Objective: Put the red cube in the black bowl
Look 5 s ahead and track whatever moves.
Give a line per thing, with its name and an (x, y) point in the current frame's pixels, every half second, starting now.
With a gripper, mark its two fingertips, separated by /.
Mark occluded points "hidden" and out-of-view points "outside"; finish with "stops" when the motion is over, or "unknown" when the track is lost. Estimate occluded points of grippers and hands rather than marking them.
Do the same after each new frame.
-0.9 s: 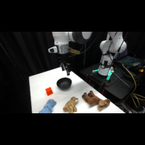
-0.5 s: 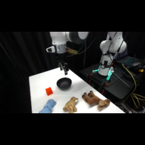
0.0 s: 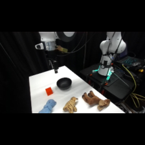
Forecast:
red cube: (49, 91) (49, 91) (49, 91) (49, 91) (49, 91) (49, 91) (49, 91) (50, 90) (52, 84) (55, 82) (59, 84)
robot gripper: (56, 73)/(53, 68) (51, 77)/(47, 72) (48, 81)/(45, 76) (47, 85)/(44, 80) (46, 90)/(43, 85) (47, 93)/(44, 87) (48, 94)/(46, 89) (49, 92)/(48, 89) (51, 85)/(50, 83) (54, 82)/(53, 79) (59, 81)/(57, 78)

